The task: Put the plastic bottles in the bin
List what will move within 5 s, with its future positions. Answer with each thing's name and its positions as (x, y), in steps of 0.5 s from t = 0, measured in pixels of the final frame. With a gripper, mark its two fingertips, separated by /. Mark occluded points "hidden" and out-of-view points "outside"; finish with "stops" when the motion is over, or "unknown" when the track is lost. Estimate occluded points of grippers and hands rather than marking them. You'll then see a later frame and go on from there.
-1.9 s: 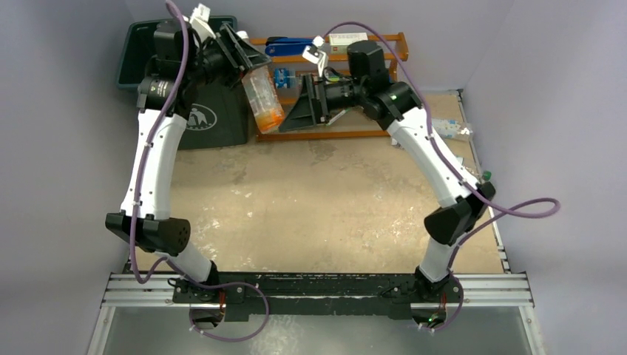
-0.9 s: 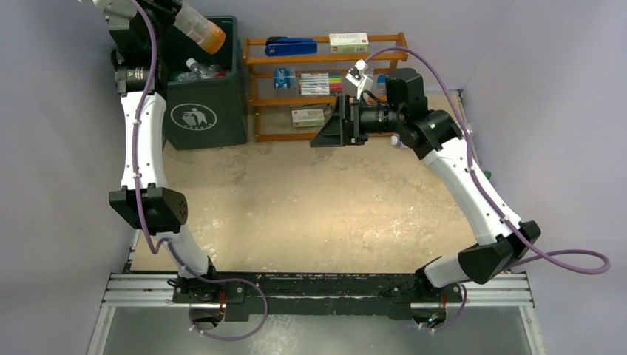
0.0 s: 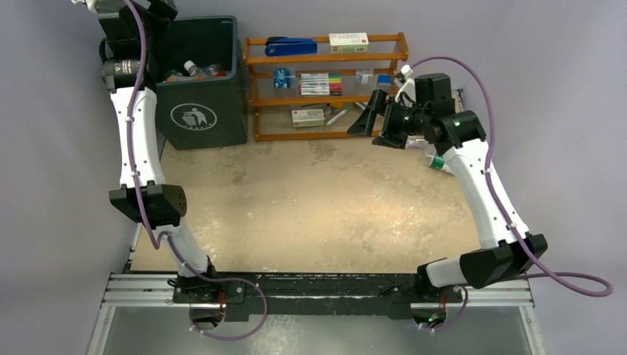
green-label bottle: (456, 166) (456, 166) (456, 166) (456, 166) (455, 166) (451, 167) (439, 161) (424, 147) (389, 105) (339, 83) (315, 88)
robot's left gripper: (154, 24)/outside (198, 39)/(205, 12) (237, 99)/(248, 76) (238, 108)/(251, 86) (236, 114)/(251, 92) (236, 115)/(251, 93) (236, 115)/(251, 93) (248, 100)/(256, 77) (263, 72)/(259, 49) (272, 73)/(273, 52) (279, 94)/(294, 78)
robot's right gripper: (349, 131)/(372, 140) (413, 129)/(437, 151) (435, 134)/(450, 159) (452, 144)/(461, 167) (450, 149)/(457, 170) (445, 162)/(452, 181) (435, 169)/(440, 179) (416, 151)/(425, 161) (379, 115)/(391, 122) (332, 92)/(340, 91) (309, 103)/(316, 101)

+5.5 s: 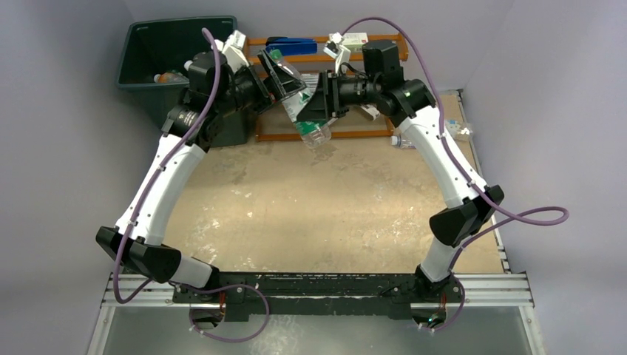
green-label bottle: (301, 101) (293, 103) (271, 80) (212, 38) (182, 34) (202, 73) (196, 73) stops
robot's left gripper: (285, 97)/(304, 84) (291, 92)/(302, 85) (259, 66)/(271, 57) (197, 23)/(198, 8) (156, 24)/(165, 4) (160, 36)/(172, 14) (169, 26)/outside (193, 49)/(197, 22) (201, 56)/(205, 30) (201, 62)/(206, 35) (201, 66)/(207, 40)
robot's right gripper: (298, 118)/(305, 115) (292, 122)/(301, 119) (308, 118)/(326, 116) (338, 119)/(356, 120) (340, 125)/(358, 126) (343, 124)/(361, 127) (390, 117)/(412, 134) (416, 121)/(433, 144) (420, 126)/(432, 148) (423, 129)/(433, 151) (421, 133)/(430, 153)

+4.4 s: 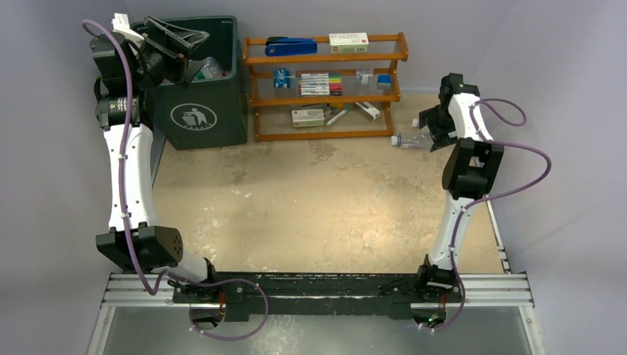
clear bottle with white cap: (419, 141) (419, 141) (419, 149) (413, 150) (407, 139) (389, 97) (357, 80) (324, 84) (307, 90) (300, 87) (299, 87)
robot's left gripper: (201, 61)/(206, 34) (201, 66)/(207, 39) (203, 67)/(210, 40) (219, 70)/(227, 44) (239, 67)/(243, 42) (276, 75)/(286, 56) (281, 107)/(305, 100) (283, 109)/(310, 105) (289, 108)/(316, 105) (288, 106)/(315, 105) (296, 104)/(312, 103)
robot's right gripper: (423, 129)/(433, 151) (422, 131)/(431, 151) (420, 144)/(427, 158) (413, 160)/(418, 166) (404, 131)/(412, 139) (383, 84)/(392, 90) (347, 70)/(354, 76) (312, 75)/(319, 81) (293, 83)/(300, 89) (287, 80)/(293, 86) (285, 78)/(291, 85)

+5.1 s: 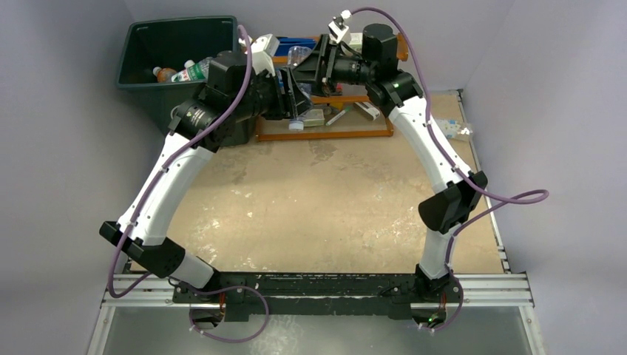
clear bottle with white cap: (299, 87) (296, 85) (225, 32) (191, 15) (179, 19) (161, 24) (171, 43) (180, 60) (178, 60) hidden hidden
robot's left gripper: (296, 104)/(312, 104) (292, 102)/(306, 101) (234, 49)/(244, 41) (202, 18)/(201, 3) (193, 22)/(185, 6) (191, 35)/(176, 8) (192, 30)/(178, 1) (199, 24)/outside (224, 61)/(233, 33) (230, 80)/(244, 55) (230, 87)/(245, 62)
robot's right gripper: (283, 78)/(292, 88) (313, 72)/(324, 88) (338, 69)/(348, 86) (340, 79)/(349, 96) (342, 82)/(352, 98) (344, 83)/(353, 100) (352, 81)/(361, 99) (409, 81)/(424, 107) (439, 97)/(452, 122) (439, 117)/(448, 140) (441, 116)/(446, 139)

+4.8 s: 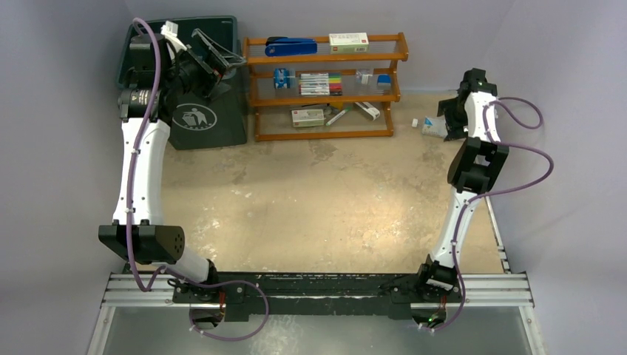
blue-and-white-label bottle: (442, 127) (442, 127) (442, 127) (442, 135) (424, 129) (414, 124) (404, 120) (377, 119) (354, 118) (335, 113) (312, 123)
robot's left gripper: (230, 85)/(244, 60) (230, 91)/(245, 66) (229, 95)/(245, 70) (231, 95)/(247, 71) (238, 103)/(252, 79) (250, 104)/(264, 81) (281, 116)/(302, 96) (278, 122)/(298, 100) (278, 119)/(297, 97) (279, 114)/(297, 94) (281, 109)/(298, 90)
robot's right gripper: (440, 118)/(447, 141) (441, 116)/(443, 139) (437, 121)/(439, 143) (436, 131)/(440, 146) (419, 126)/(428, 140) (413, 122)/(425, 135) (391, 125)/(404, 133) (360, 135)/(371, 140) (342, 130)/(351, 133) (326, 125)/(334, 128) (302, 138)/(309, 140)

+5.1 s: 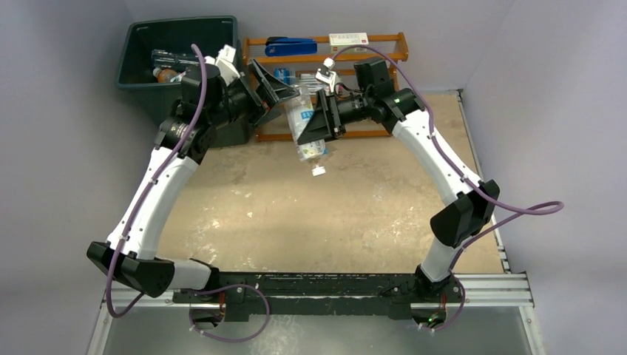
blue-and-white-label bottle: (306, 127) (290, 126) (287, 120) (281, 101) (244, 55) (179, 12) (186, 37) (189, 50) (188, 55) stops
robot's left gripper: (280, 110)/(298, 92) (277, 114)/(296, 98) (280, 112)/(292, 103) (270, 88)/(283, 78) (230, 45)/(240, 31) (153, 5)/outside (164, 37)/(163, 11) (169, 47)/(166, 18) (181, 63)/(180, 34) (177, 58)/(181, 28) (211, 123)/(228, 105)
robot's right gripper: (298, 141)/(305, 143) (284, 142)/(290, 143) (280, 142)/(286, 144) (291, 133)/(303, 137) (333, 122)/(347, 130) (335, 126)/(349, 133) (337, 127)/(351, 134) (336, 129)/(350, 137) (335, 132)/(349, 140) (342, 128)/(361, 132) (389, 121)/(418, 130)

